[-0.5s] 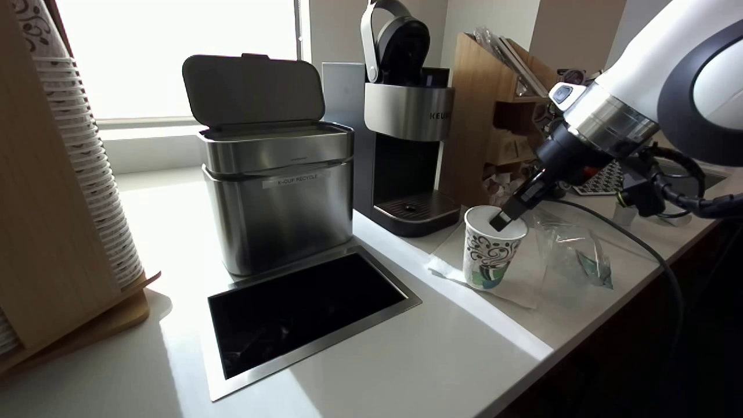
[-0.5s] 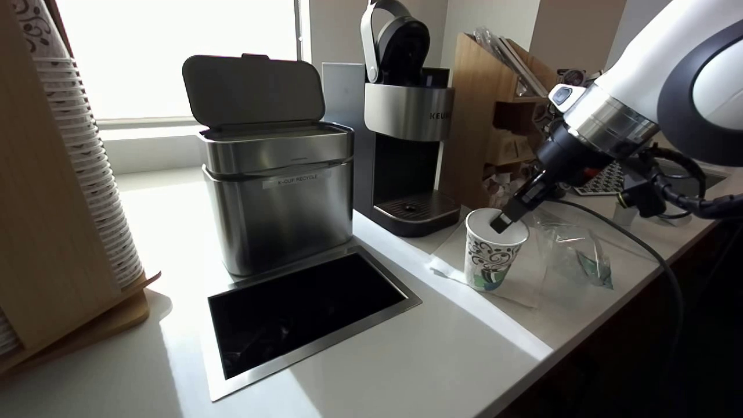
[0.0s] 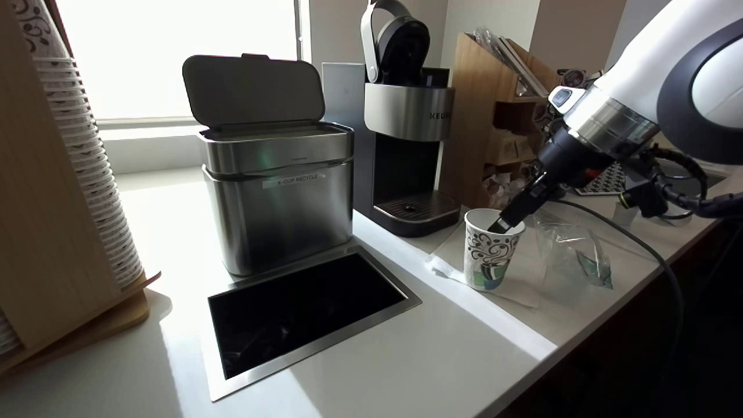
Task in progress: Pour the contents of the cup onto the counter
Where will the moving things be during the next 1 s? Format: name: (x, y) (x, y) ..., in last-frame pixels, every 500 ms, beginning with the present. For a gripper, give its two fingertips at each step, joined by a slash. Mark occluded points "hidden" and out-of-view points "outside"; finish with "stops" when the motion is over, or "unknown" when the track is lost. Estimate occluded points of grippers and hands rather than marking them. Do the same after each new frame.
gripper: (503, 223)/(492, 235) (507, 194)/(491, 213) (513, 164)/(496, 183)

